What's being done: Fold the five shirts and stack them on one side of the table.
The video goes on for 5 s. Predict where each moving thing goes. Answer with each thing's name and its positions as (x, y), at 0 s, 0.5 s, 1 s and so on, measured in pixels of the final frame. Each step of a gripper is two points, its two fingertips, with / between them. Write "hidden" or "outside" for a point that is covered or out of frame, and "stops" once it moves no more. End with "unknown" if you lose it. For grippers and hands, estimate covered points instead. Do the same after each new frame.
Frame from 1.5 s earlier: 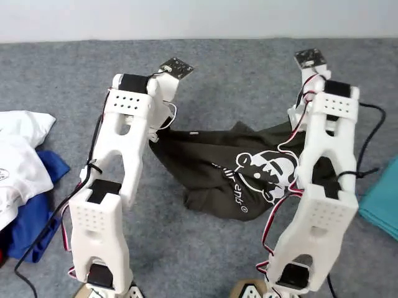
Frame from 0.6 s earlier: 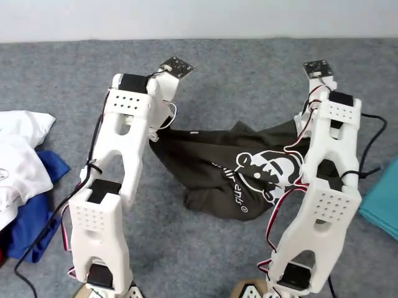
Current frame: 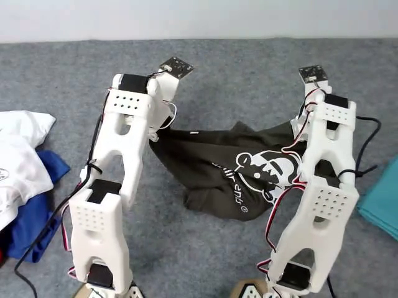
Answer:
dark olive printed T-shirt: (247, 165) (246, 156) (244, 145) (232, 115) (230, 94) (234, 153) (231, 191) (217, 189) (215, 189) (213, 165) (211, 137)
left gripper: (155, 138)/(152, 139) (155, 122)/(151, 124) (153, 104)/(148, 106) (111, 57)/(105, 57) (54, 29)/(47, 28) (45, 114)/(37, 112) (44, 163)/(37, 161) (67, 143)/(61, 140) (113, 127)/(108, 124) (123, 91)/(117, 89) (127, 53)/(121, 50)
right gripper: (305, 135)/(309, 135) (316, 111)/(321, 111) (328, 86)/(333, 85) (343, 63)/(349, 63) outside outside (389, 142)/(396, 145) (369, 100)/(376, 100) (307, 91)/(314, 88) (297, 60)/(303, 58) (294, 27)/(300, 25)

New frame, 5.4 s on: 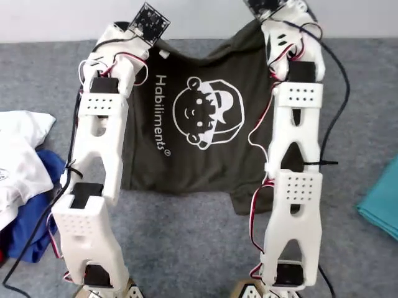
dark olive printed T-shirt: (208, 117) (205, 112) (205, 113) (208, 123) (213, 135) (215, 140) (215, 146) (216, 149) stops
left gripper: (127, 27)/(121, 25) (120, 28)/(114, 25) (117, 38)/(112, 36) (124, 74)/(119, 72) (129, 117)/(124, 117) (127, 132)/(123, 132) (127, 142)/(123, 143) (127, 145)/(123, 145) (127, 159)/(122, 160) (123, 160)/(118, 161) (124, 170)/(111, 168)
right gripper: (293, 6)/(299, 4) (293, 5)/(299, 4) (284, 6)/(290, 6) (273, 23)/(279, 22) (277, 76)/(283, 74) (287, 98)/(293, 96) (290, 148)/(295, 147) (292, 173)/(298, 172) (293, 178)/(299, 177) (303, 172)/(309, 171) (299, 172)/(312, 167)

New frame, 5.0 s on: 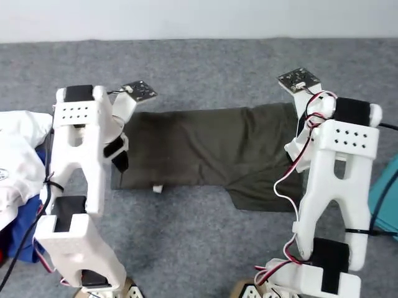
left gripper: (124, 170)/(111, 168) (121, 151)/(109, 151) (119, 141)/(109, 141) (118, 137)/(109, 137) (120, 137)/(111, 137) (123, 137)/(116, 137) (123, 135)/(117, 135) (131, 113)/(124, 113) (154, 104)/(147, 104) (217, 132)/(210, 129) (259, 171)/(253, 164)
right gripper: (299, 172)/(312, 167) (298, 160)/(313, 155) (275, 141)/(289, 136) (268, 122)/(280, 118) (272, 116)/(282, 113) (275, 129)/(285, 126) (277, 140)/(288, 137) (285, 131)/(296, 128) (300, 104)/(312, 101) (347, 64)/(360, 62) (352, 90)/(366, 89)

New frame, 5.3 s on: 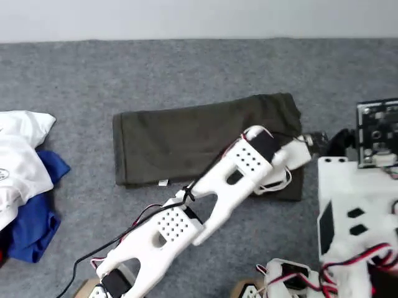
dark olive printed T-shirt: (216, 145) (216, 145) (215, 144) (213, 143) (207, 138) stops
left gripper: (271, 192)/(264, 181) (268, 194)/(263, 187) (266, 193)/(262, 189) (267, 180)/(264, 176) (248, 151)/(244, 147) (236, 148)/(231, 144) (238, 144)/(230, 139) (239, 140)/(229, 134) (176, 117)/(165, 115) (85, 99)/(72, 102) (51, 156)/(38, 163)
right gripper: (343, 132)/(354, 133) (340, 139)/(352, 140) (338, 145)/(349, 145) (338, 145)/(349, 145) (338, 145)/(349, 145) (336, 147)/(347, 147) (336, 147)/(347, 147) (336, 147)/(347, 147) (321, 155)/(333, 155) (292, 171)/(305, 169) (241, 145)/(252, 142)

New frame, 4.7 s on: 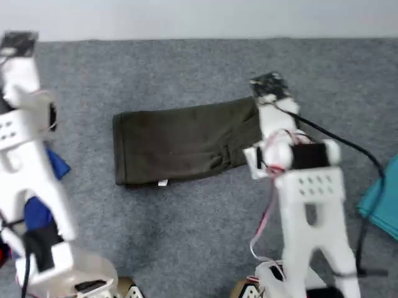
dark olive printed T-shirt: (205, 138) (205, 138) (205, 138) (205, 138) (206, 137) (187, 139) (177, 139) (182, 138) (201, 133) (209, 130) (212, 132)
left gripper: (54, 130)/(40, 135) (82, 155)/(63, 159) (133, 151)/(108, 152) (141, 148)/(121, 149) (138, 147)/(128, 148) (114, 148)/(109, 149) (115, 139)/(110, 139) (142, 121)/(137, 122) (197, 117)/(192, 116) (217, 111)/(212, 110) (237, 115)/(230, 113)
right gripper: (260, 159)/(272, 156) (254, 145)/(265, 142) (286, 146)/(297, 144) (305, 147)/(317, 147) (308, 146)/(320, 147) (312, 147)/(323, 147) (313, 147)/(325, 148) (314, 147)/(326, 147) (329, 151)/(340, 153) (333, 154)/(344, 156) (333, 154)/(345, 156)

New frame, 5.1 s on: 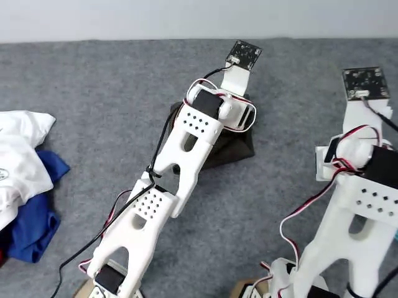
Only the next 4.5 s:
dark olive printed T-shirt: (212, 132) (212, 132) (212, 132) (214, 133) (217, 134) (221, 137) stops
left gripper: (242, 116)/(234, 114) (206, 114)/(195, 112) (204, 130)/(195, 128) (214, 145)/(208, 143) (243, 158)/(237, 155) (257, 165)/(246, 155) (236, 143)/(224, 138) (206, 135)/(196, 133) (179, 133)/(172, 132) (182, 122)/(174, 120)

